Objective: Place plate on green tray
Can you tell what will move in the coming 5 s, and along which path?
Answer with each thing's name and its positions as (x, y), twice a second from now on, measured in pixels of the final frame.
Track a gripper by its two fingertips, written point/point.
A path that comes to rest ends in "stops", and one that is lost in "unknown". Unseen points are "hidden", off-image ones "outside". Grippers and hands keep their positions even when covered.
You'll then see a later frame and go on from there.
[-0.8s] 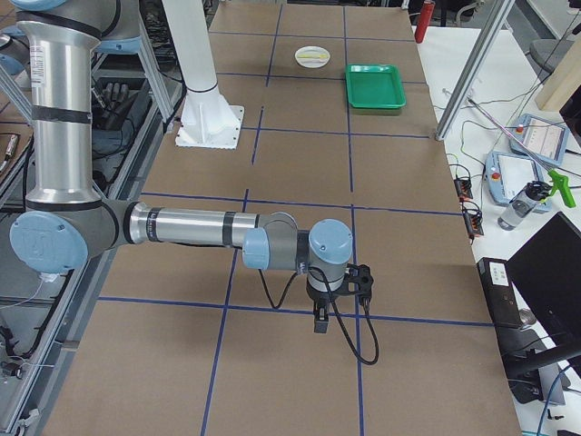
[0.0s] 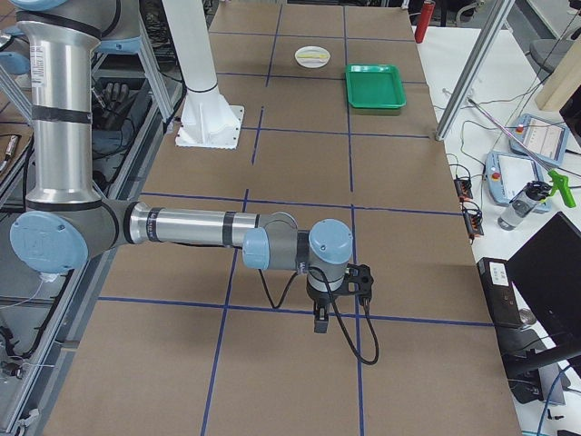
white plate with yellow utensil: (312, 56) (312, 56) (312, 56) (312, 56) (312, 56) (313, 56) (314, 52) (328, 49) (357, 52) (368, 67) (372, 81)
right gripper: outside outside outside (315, 47)/(315, 44) (315, 48)/(315, 46) (314, 48)/(314, 46) (315, 44)/(315, 42) (329, 41)/(329, 39) (357, 44)/(357, 43) (367, 58)/(367, 56) (372, 69)/(372, 67)

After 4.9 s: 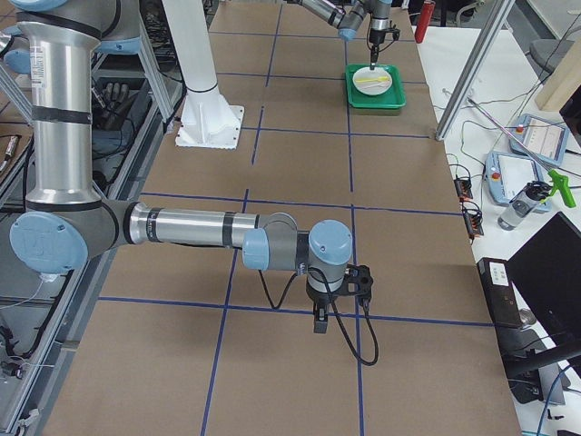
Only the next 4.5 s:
right gripper: (372, 70)/(372, 68) (369, 60)/(369, 57) (366, 50)/(366, 47) (365, 45)/(365, 41) outside outside outside outside outside outside

